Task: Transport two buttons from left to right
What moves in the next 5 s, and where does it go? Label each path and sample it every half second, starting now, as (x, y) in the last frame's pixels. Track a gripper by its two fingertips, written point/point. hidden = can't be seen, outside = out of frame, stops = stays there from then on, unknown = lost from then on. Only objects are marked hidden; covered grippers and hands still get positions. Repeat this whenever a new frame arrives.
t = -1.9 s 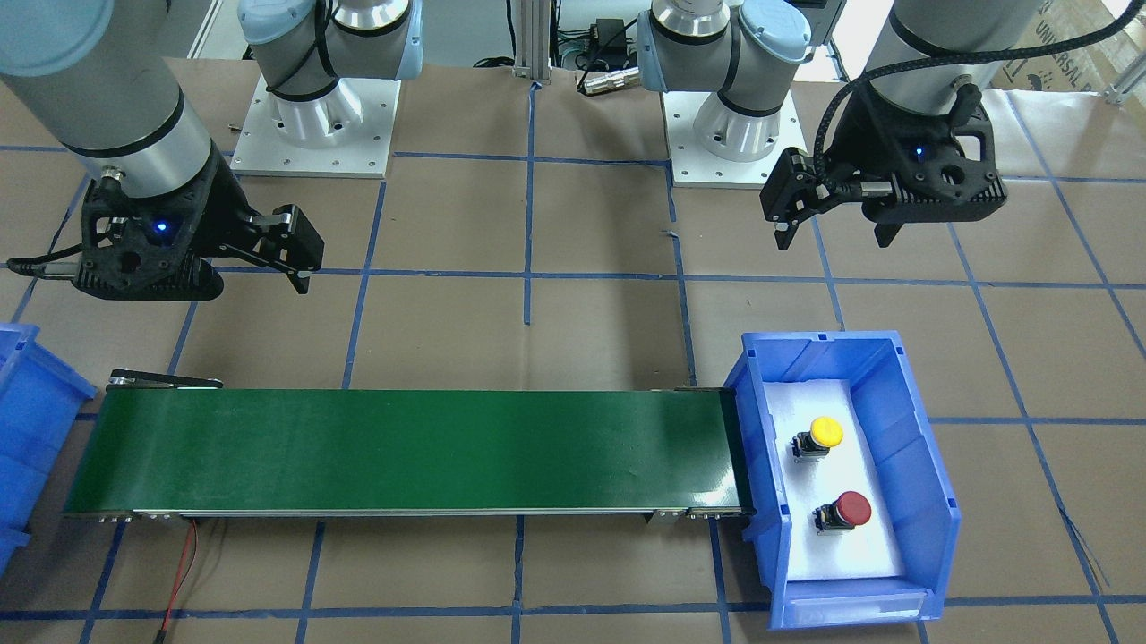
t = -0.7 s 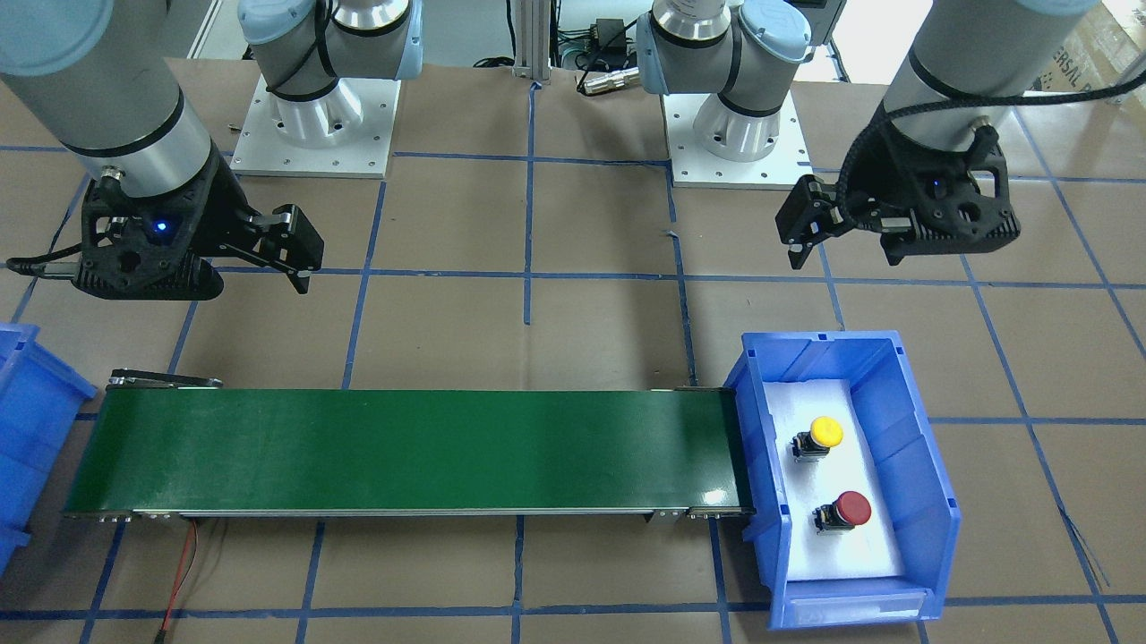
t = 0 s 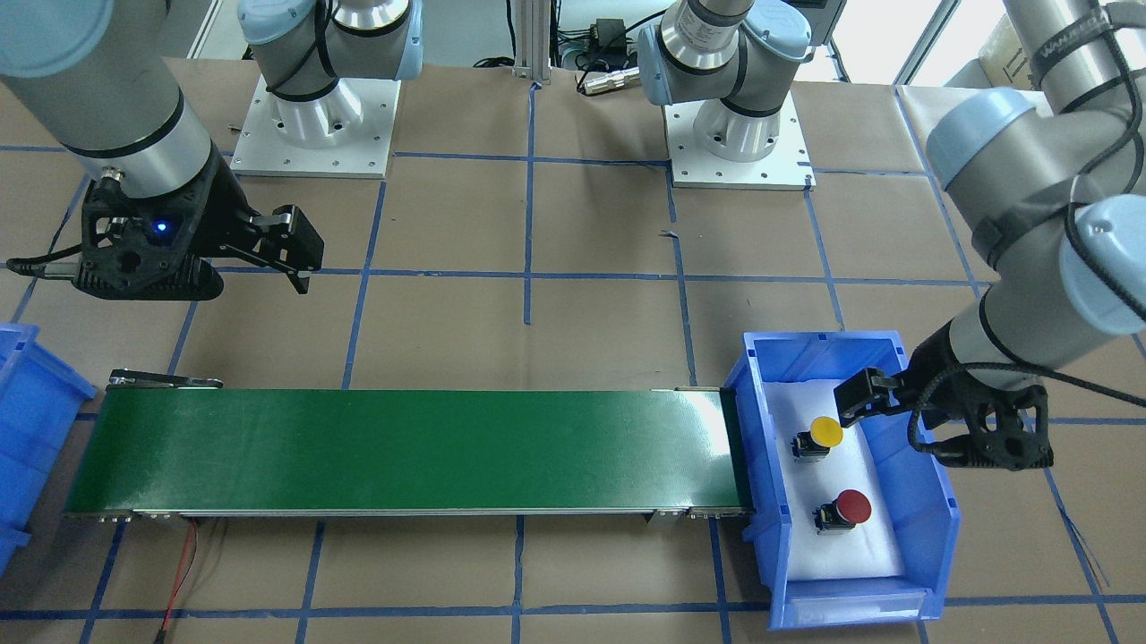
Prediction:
yellow push button: (818, 437) (818, 437) (818, 437) (819, 437) (821, 437) (837, 437) (836, 440) (758, 445) (682, 451) (666, 445) (652, 441)
robot's left gripper: (920, 421)/(843, 419) (894, 449)/(824, 447) (869, 442)/(803, 443) (852, 438)/(790, 440) (838, 435)/(800, 437) (847, 432)/(817, 434) (864, 429)/(829, 430) (755, 435)/(720, 436) (688, 437)/(654, 439) (677, 433)/(645, 435) (679, 429)/(637, 432)

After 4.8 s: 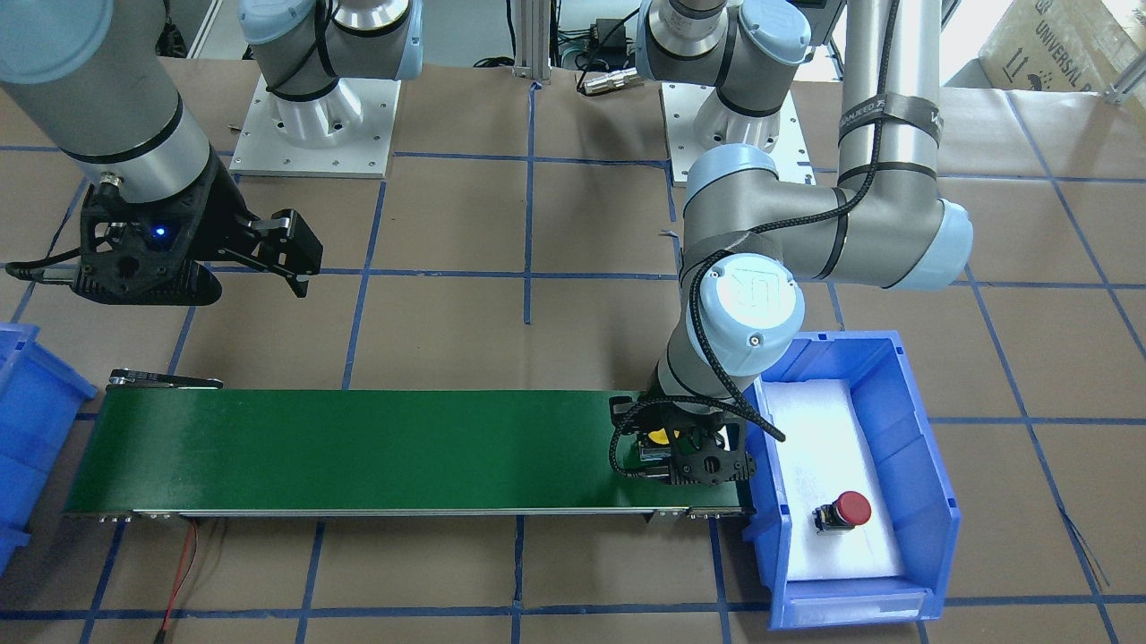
yellow push button: (655, 442) (644, 440) (633, 437) (623, 437) (613, 437) (602, 437) (590, 437) (579, 437) (569, 437) (557, 437) (546, 437)
red push button: (843, 512) (843, 512) (843, 512) (843, 512) (843, 512) (845, 512) (849, 512) (856, 502) (830, 473) (731, 437) (693, 430)
robot's left gripper: (674, 431)/(641, 434) (704, 417)/(631, 422) (815, 453)/(739, 464) (903, 502)/(827, 508) (909, 506)/(836, 508) (885, 506)/(817, 508) (869, 508)/(826, 510) (869, 509)/(840, 510) (860, 466)/(827, 466) (734, 430)/(701, 431) (705, 423)/(673, 424)
robot's right gripper: (300, 289)/(206, 289) (299, 291)/(205, 290) (291, 292)/(195, 296) (247, 283)/(151, 315) (207, 292)/(141, 365) (197, 318)/(166, 400) (183, 322)/(163, 403) (182, 318)/(156, 400) (229, 290)/(158, 359) (284, 283)/(190, 322) (295, 288)/(197, 309)

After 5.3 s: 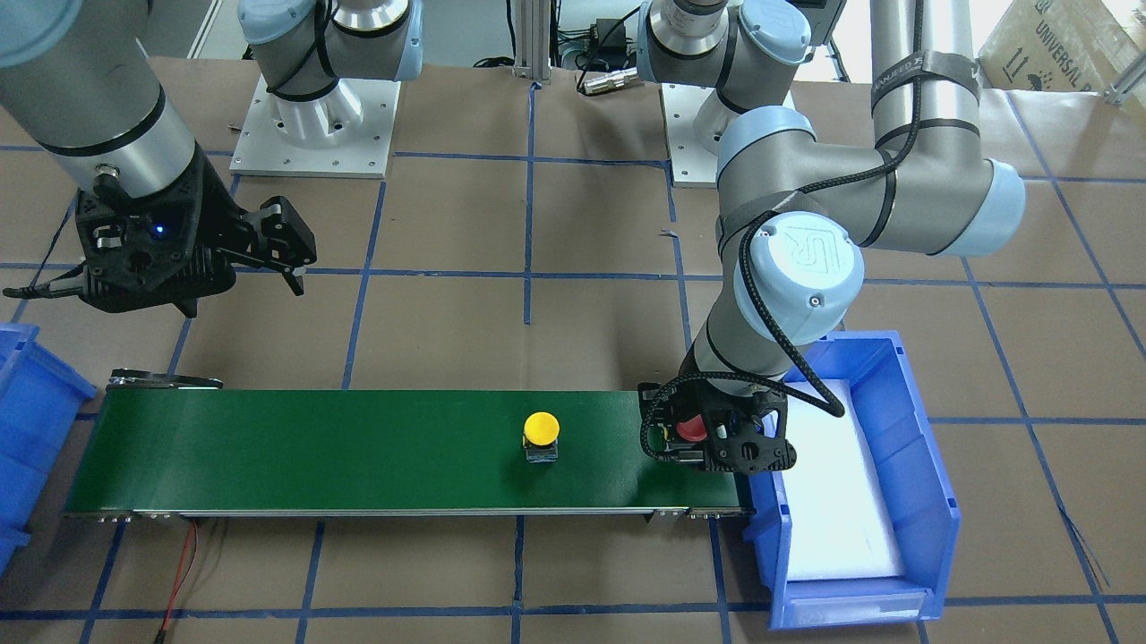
yellow push button: (541, 437) (529, 437) (518, 437) (507, 437) (496, 437) (485, 437) (475, 437) (464, 437) (452, 437) (440, 437) (429, 437)
red push button: (688, 437) (676, 442) (666, 446) (655, 450) (645, 453) (633, 453) (622, 453) (611, 453) (599, 453) (588, 453) (578, 453)
robot's left gripper: (701, 427)/(669, 428) (693, 433)/(662, 434) (689, 449)/(658, 450) (721, 434)/(648, 437) (791, 382)/(710, 387) (846, 296)/(761, 300) (842, 259)/(755, 262) stops
robot's right gripper: (297, 289)/(199, 309) (297, 290)/(201, 310) (298, 291)/(201, 310) (298, 292)/(201, 312) (299, 297)/(203, 317) (286, 301)/(190, 332) (218, 321)/(135, 383) (178, 372)/(134, 452) (183, 381)/(155, 459) stops

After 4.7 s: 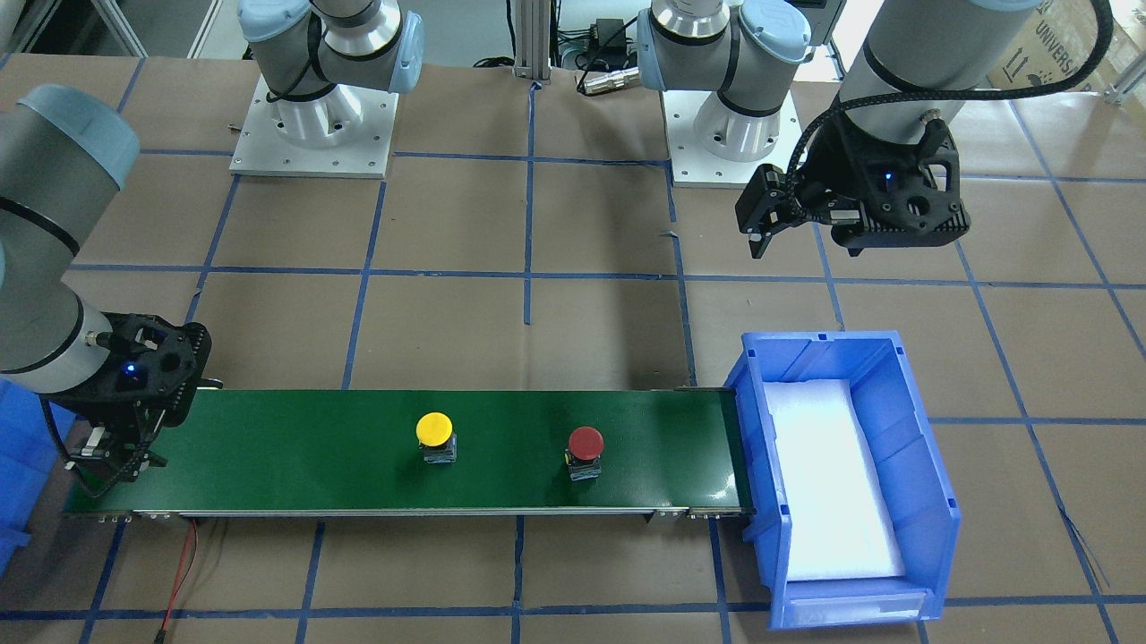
yellow push button: (435, 437) (425, 437) (415, 437) (405, 437) (396, 437) (384, 437) (372, 437) (361, 437) (350, 437) (339, 437) (328, 437)
red push button: (584, 453) (574, 453) (563, 453) (554, 453) (546, 453) (533, 453) (521, 453) (510, 453) (499, 453) (489, 453) (479, 453)
robot's right gripper: (188, 381)/(159, 459) (192, 381)/(164, 459) (202, 384)/(179, 460) (206, 387)/(189, 461) (217, 384)/(202, 457) (219, 386)/(202, 459) (221, 387)/(202, 460) (224, 387)/(204, 460) (226, 387)/(204, 460) (245, 386)/(223, 458) (263, 379)/(241, 449)

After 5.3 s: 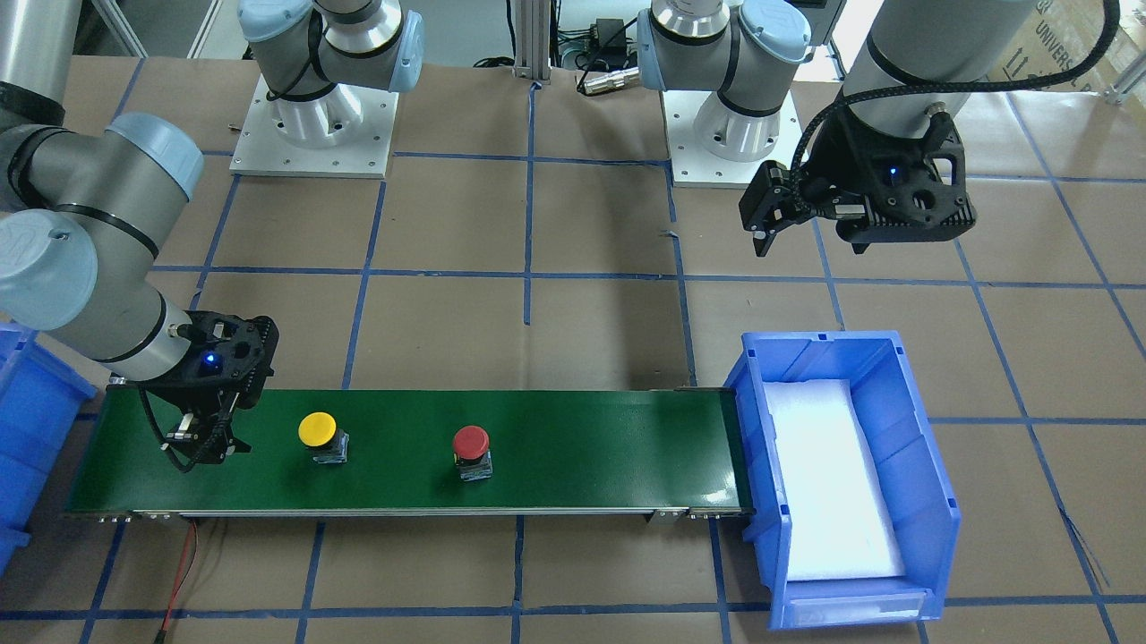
yellow push button: (322, 437) (312, 437) (301, 437) (290, 437) (281, 437) (269, 437) (256, 437) hidden hidden hidden hidden
red push button: (473, 453) (463, 453) (452, 453) (440, 453) (432, 453) (422, 453) (411, 453) (401, 453) (390, 453) (381, 453) (371, 453)
robot's right gripper: (268, 377)/(245, 446) (269, 377)/(247, 447) (273, 381)/(251, 451) (281, 382)/(261, 451) (282, 382)/(262, 452) (283, 386)/(264, 452) (271, 415)/(261, 446) (164, 442)/(148, 472) outside outside outside

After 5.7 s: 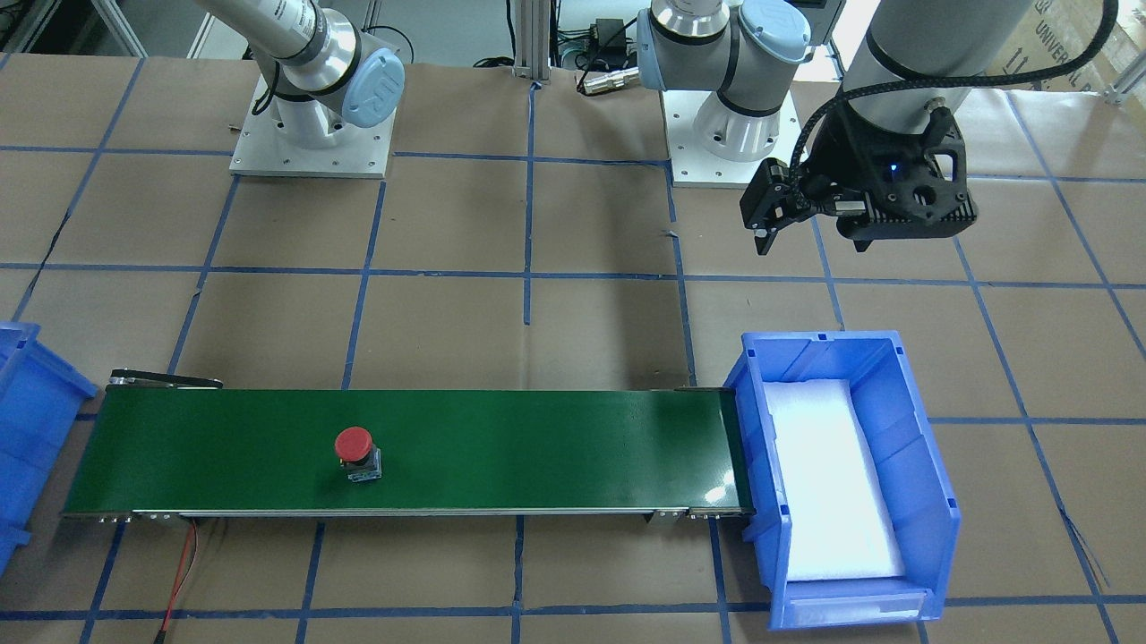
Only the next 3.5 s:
red push button: (358, 453) (347, 453) (337, 453) (327, 453) (316, 453) (304, 453) (294, 453) (283, 453)
robot's right gripper: outside outside (100, 415)/(70, 495) (168, 409)/(148, 485) (212, 406)/(197, 481) (218, 407)/(202, 482) (227, 409)/(210, 482) (229, 409)/(210, 481)

